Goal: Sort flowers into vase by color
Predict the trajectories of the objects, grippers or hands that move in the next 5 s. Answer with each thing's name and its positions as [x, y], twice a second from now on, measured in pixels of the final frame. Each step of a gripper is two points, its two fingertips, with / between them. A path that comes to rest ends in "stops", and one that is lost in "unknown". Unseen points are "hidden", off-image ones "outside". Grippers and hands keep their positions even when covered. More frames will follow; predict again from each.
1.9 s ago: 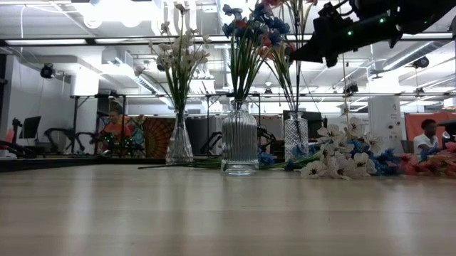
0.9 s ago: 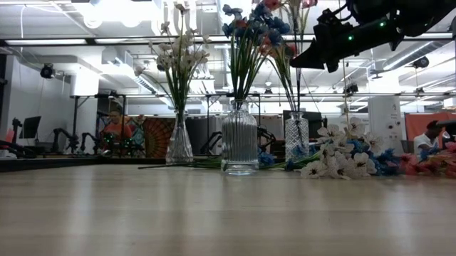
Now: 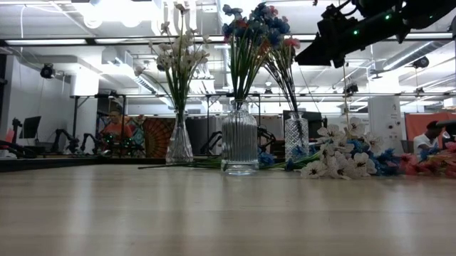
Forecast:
pink flower bunch: [281, 57] [281, 57] [282, 58] [283, 61] [283, 65] [283, 69] [282, 72] stops
robot's left gripper: outside outside outside outside outside outside outside outside outside [180, 29]/[179, 23] [182, 106]/[181, 109]
robot's right gripper: [295, 59]/[298, 62] [283, 61]/[286, 63] [282, 63]/[284, 64] [284, 68]/[284, 68] [286, 74]/[286, 74] [286, 84]/[286, 84] [286, 86]/[286, 86] [287, 87]/[289, 87] [296, 76]/[299, 77] [310, 75]/[314, 78] [317, 82]/[320, 86]

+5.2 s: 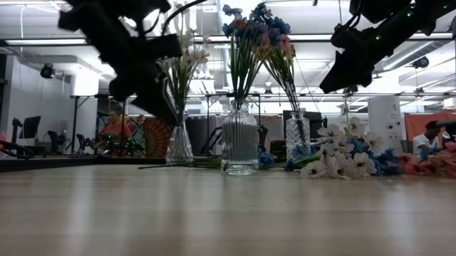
blue flower bunch: [231, 161] [231, 161] [231, 161] [231, 161] [231, 161] [231, 161] [230, 162] [229, 162] [227, 162] [221, 161] [218, 149]
robot's left gripper: [177, 119]/[176, 123] [160, 128]/[159, 132] [167, 141]/[168, 143] [165, 160]/[166, 164] [167, 159]/[169, 164] [162, 161]/[164, 166] [162, 164]/[164, 167] [162, 168]/[162, 168] [163, 170]/[163, 170] [155, 164]/[155, 164] [140, 145]/[140, 145]
robot's right gripper: [321, 86]/[323, 90] [321, 87]/[324, 90] [320, 86]/[324, 90] [320, 86]/[324, 90] [320, 86]/[324, 91] [320, 86]/[324, 91] [321, 87]/[324, 91] [321, 80]/[324, 85] [315, 59]/[317, 64] [311, 37]/[312, 43] [312, 38]/[312, 43]

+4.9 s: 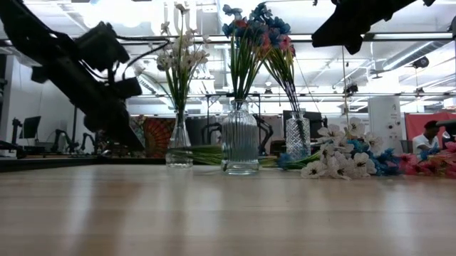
blue flower bunch: [219, 155] [216, 117] [217, 72] [217, 40] [211, 16] hidden hidden hidden hidden hidden hidden
robot's left gripper: [143, 149]/[143, 149] [140, 116]/[140, 116] [140, 75]/[140, 75] [139, 43]/[139, 43] [132, 14]/[132, 14] outside outside outside outside outside outside
robot's right gripper: [312, 38]/[312, 43] [312, 38]/[312, 43] [312, 38]/[312, 43] [312, 36]/[312, 41] [312, 36]/[312, 41] [312, 36]/[312, 41] [312, 36]/[312, 41] [318, 20]/[317, 26] outside outside outside

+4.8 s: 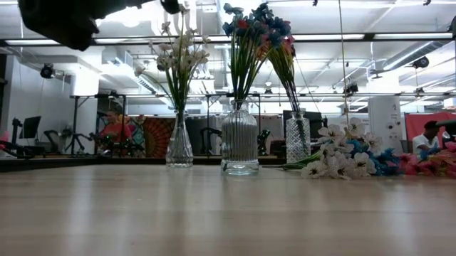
robot's left gripper: outside outside outside outside outside [229, 45]/[234, 44] [218, 60]/[224, 61] [216, 61]/[222, 62] stops

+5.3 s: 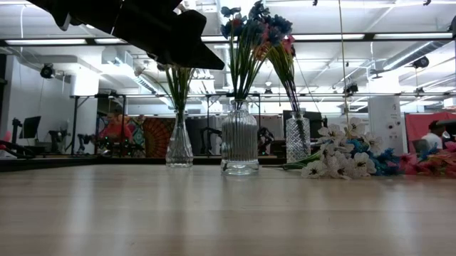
robot's left gripper: [215, 64]/[221, 65] [215, 64]/[221, 65] [215, 64]/[221, 65] [221, 64]/[226, 64] [224, 58]/[229, 58] [224, 59]/[229, 59] [224, 59]/[229, 59] [224, 59]/[228, 59] [225, 62]/[229, 62] [220, 85]/[228, 84] [219, 90]/[229, 90]

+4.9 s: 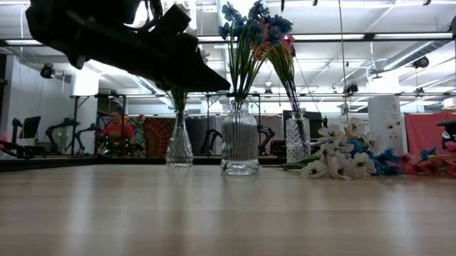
blue flower bunch: [283, 4] [270, 14] [270, 15] [270, 15] [270, 16] [270, 16] [271, 17] [272, 18] [272, 20] [262, 26] [252, 32]
robot's left gripper: [217, 87]/[227, 86] [224, 94]/[237, 95] [229, 103]/[242, 103] [223, 114]/[236, 114] [222, 115]/[234, 115] [218, 117]/[235, 117] [222, 122]/[239, 122] [227, 128]/[242, 125] [231, 129]/[246, 126] stops
robot's right gripper: outside outside outside outside outside outside outside outside outside outside [246, 12]/[246, 12]

